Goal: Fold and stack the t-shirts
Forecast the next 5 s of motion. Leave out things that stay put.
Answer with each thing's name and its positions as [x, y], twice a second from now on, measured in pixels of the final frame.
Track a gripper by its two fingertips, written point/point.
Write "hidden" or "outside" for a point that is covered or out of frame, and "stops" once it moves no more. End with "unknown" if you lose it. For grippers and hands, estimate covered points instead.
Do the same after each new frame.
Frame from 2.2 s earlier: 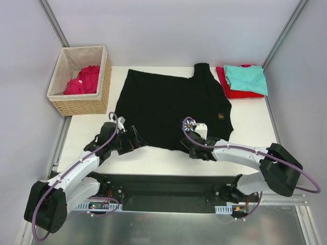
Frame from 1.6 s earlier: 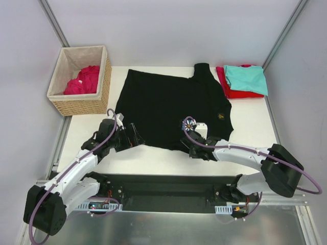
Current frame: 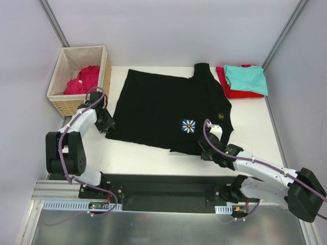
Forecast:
black t-shirt with daisy print: [173, 111] [173, 111] [173, 111] [173, 111] [175, 112] [177, 112] [178, 116] stops
robot's left gripper: [108, 131]/[114, 128] [106, 131]/[112, 127] [108, 129]/[110, 128] [109, 128]/[110, 127] [110, 121]/[110, 121] [114, 132]/[114, 132] [110, 139]/[122, 132] [110, 147]/[124, 137] [112, 159]/[126, 148] [110, 165]/[125, 154] [112, 163]/[122, 155]
robot's right gripper: [203, 153]/[203, 153] [204, 155]/[204, 155] [204, 155]/[204, 155] [204, 155]/[204, 155] [211, 143]/[211, 143] [235, 142]/[235, 142] [235, 144]/[235, 144] [232, 144]/[232, 144] [228, 142]/[228, 142] [222, 140]/[222, 140] [221, 141]/[221, 141]

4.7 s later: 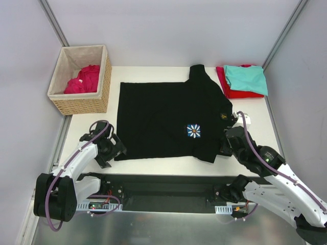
black t-shirt with daisy print: [177, 118] [177, 118] [177, 118] [177, 118] [178, 115] [178, 111] [179, 108] [178, 107] stops
robot's left gripper: [111, 165]/[125, 153] [115, 159]/[122, 153] [118, 156]/[120, 154] [119, 154]/[119, 154] [118, 141]/[119, 140] [118, 134]/[119, 133] [117, 125]/[117, 125] stops
robot's right gripper: [222, 140]/[222, 140] [221, 141]/[221, 141] [221, 142]/[221, 142] [220, 141]/[220, 141] [229, 130]/[229, 130] [239, 123]/[239, 123] [232, 112]/[232, 112] [224, 103]/[224, 103] [219, 96]/[219, 96] [216, 96]/[216, 96] [213, 94]/[213, 94]

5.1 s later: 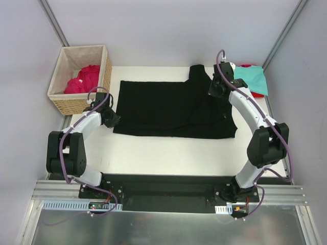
black t-shirt with daisy print: [177, 106] [176, 105] [176, 104] [175, 104] [175, 103] [175, 103] [175, 103] [175, 105] [174, 109] [173, 114] [173, 114]
robot's left gripper: [117, 123]/[118, 122] [117, 122]/[118, 122] [118, 122]/[119, 121] [115, 108]/[115, 107] [111, 110]/[112, 110] [112, 112]/[112, 111] [112, 111]/[112, 111] [111, 122]/[112, 122] [114, 137]/[115, 137] [113, 141]/[113, 141] [111, 140]/[111, 139]
robot's right gripper: [213, 93]/[213, 93] [211, 92]/[211, 92] [211, 92]/[211, 92] [211, 91]/[211, 91] [212, 91]/[212, 91] [215, 89]/[215, 89] [222, 95]/[222, 95] [225, 110]/[225, 110] [237, 142]/[237, 142] [234, 134]/[234, 134] [219, 116]/[219, 116]

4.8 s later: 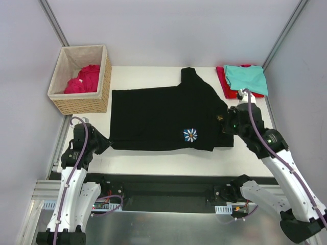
robot's left gripper: [111, 142]/[111, 141] [111, 138]/[112, 137] [113, 131]/[114, 131] [114, 129]/[115, 129] [114, 130]/[115, 129] [114, 129]/[115, 128] [113, 126]/[113, 125] [113, 128]/[114, 128] [110, 128]/[113, 125] [116, 122]/[125, 112] [129, 129]/[140, 121]
robot's right gripper: [223, 122]/[223, 122] [215, 110]/[215, 110] [209, 101]/[209, 101] [205, 100]/[205, 100] [206, 96]/[206, 96] [209, 95]/[209, 95] [209, 89]/[209, 89] [207, 92]/[207, 93] [198, 88]/[214, 91] [188, 122]/[205, 122] [184, 129]/[200, 129]

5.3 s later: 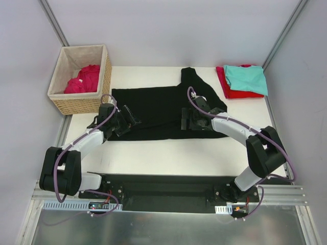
robot's left gripper: [130, 128]/[140, 121] [128, 123]/[138, 116] [120, 128]/[130, 120] [121, 129]/[130, 120] [121, 131]/[131, 122] [122, 133]/[132, 124] [118, 137]/[129, 128] [114, 135]/[125, 126] [113, 124]/[123, 115] [111, 118]/[122, 108] [116, 101]/[127, 92]
robot's right gripper: [183, 127]/[199, 128] [163, 130]/[178, 128] [153, 132]/[167, 130] [152, 134]/[163, 134] [154, 134]/[163, 135] [154, 134]/[164, 135] [154, 134]/[164, 135] [155, 134]/[164, 135] [155, 134]/[164, 135] [155, 134]/[164, 135] [157, 136]/[167, 137]

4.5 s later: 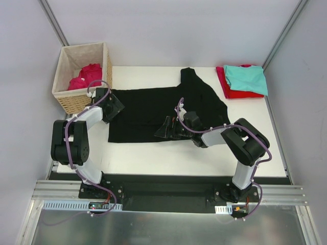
robot's left gripper: [112, 117]/[122, 108] [115, 101]/[126, 93] [133, 129]/[144, 123] [156, 128]/[165, 123] [158, 125]/[166, 120] [157, 126]/[166, 121] [156, 129]/[164, 124] stops
robot's right gripper: [155, 134]/[164, 135] [157, 136]/[167, 137] [173, 121]/[186, 122] [196, 107]/[210, 111] [194, 117]/[203, 120] [194, 118]/[202, 120] [195, 117]/[204, 120] [193, 118]/[203, 122] [189, 111]/[198, 115] [176, 91]/[186, 96] [180, 96]/[194, 99]

